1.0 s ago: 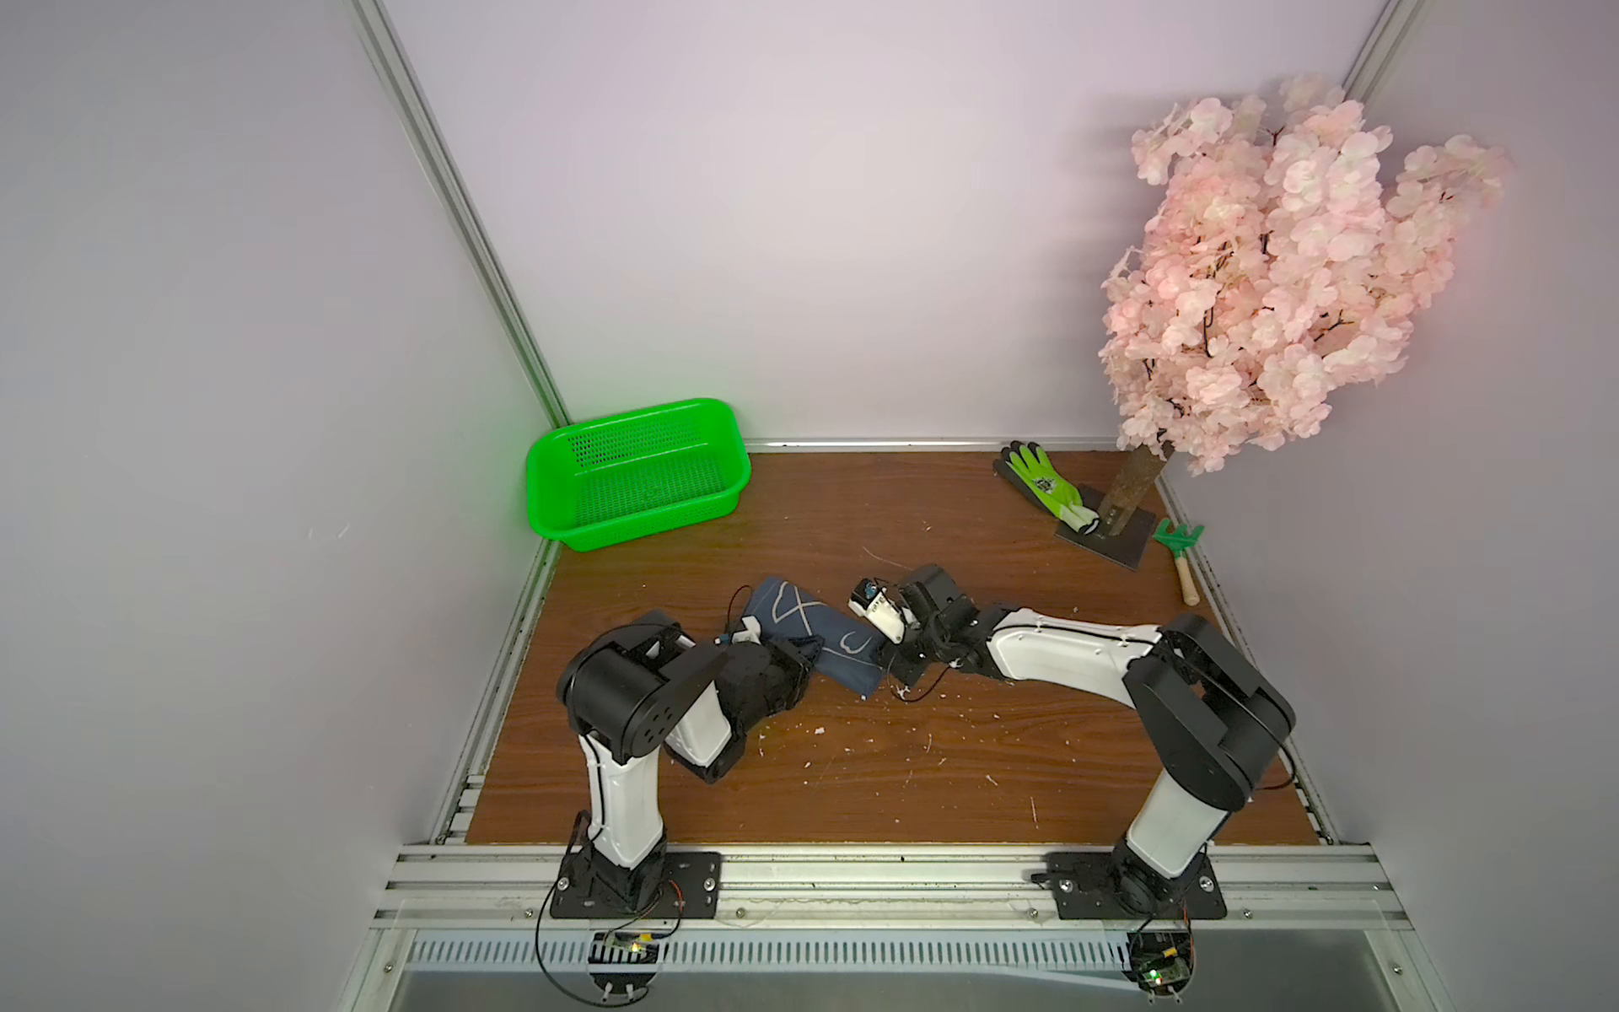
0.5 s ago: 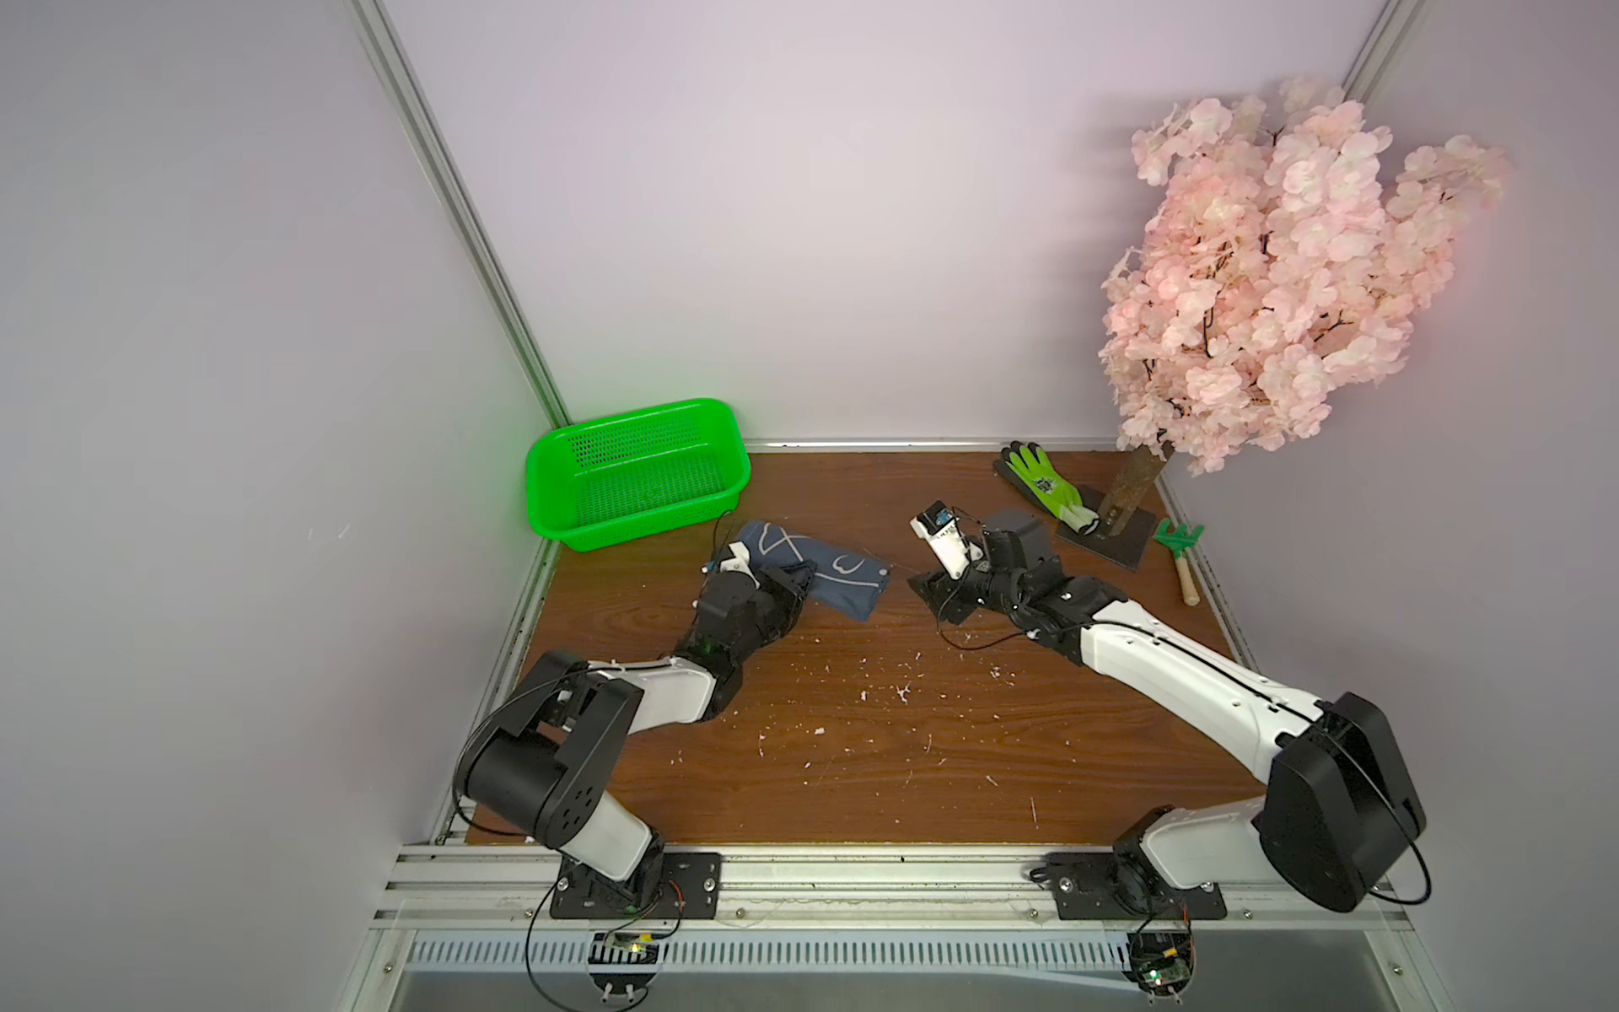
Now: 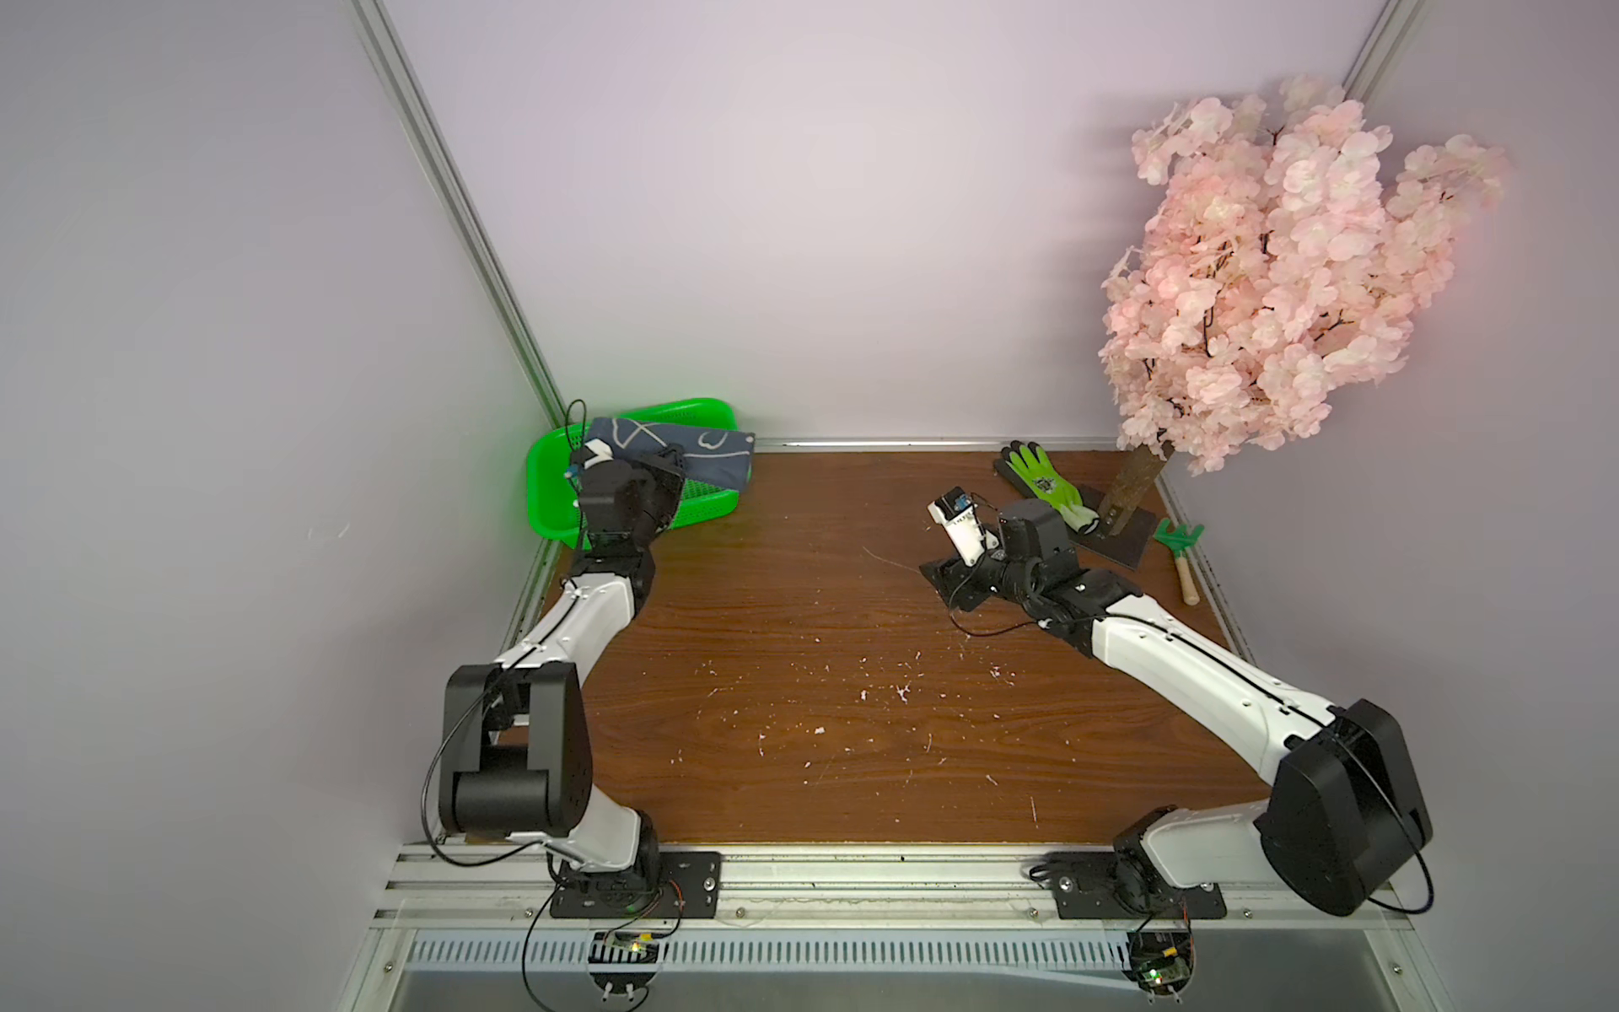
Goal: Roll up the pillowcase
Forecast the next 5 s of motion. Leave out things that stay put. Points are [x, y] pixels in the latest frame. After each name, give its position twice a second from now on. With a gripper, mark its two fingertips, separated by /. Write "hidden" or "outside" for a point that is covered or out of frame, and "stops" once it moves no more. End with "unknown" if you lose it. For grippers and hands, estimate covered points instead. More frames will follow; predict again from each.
robot's left gripper: [682, 452]/[682, 450] [651, 443]/[652, 441] [648, 432]/[648, 430] [656, 451]/[656, 445] [659, 473]/[663, 452] [645, 475]/[657, 430] [627, 477]/[647, 427] [625, 554]/[685, 535] [619, 613]/[680, 603] [619, 596]/[680, 587] [620, 579]/[681, 571]
robot's right gripper: [924, 568]/[956, 545] [935, 558]/[972, 537] [939, 544]/[976, 526] [937, 540]/[973, 523] [940, 538]/[976, 521] [943, 531]/[979, 515] [965, 518]/[1004, 503] [1040, 581]/[1099, 581] [1059, 588]/[1119, 594] [1057, 577]/[1119, 581] [1058, 575]/[1120, 579]

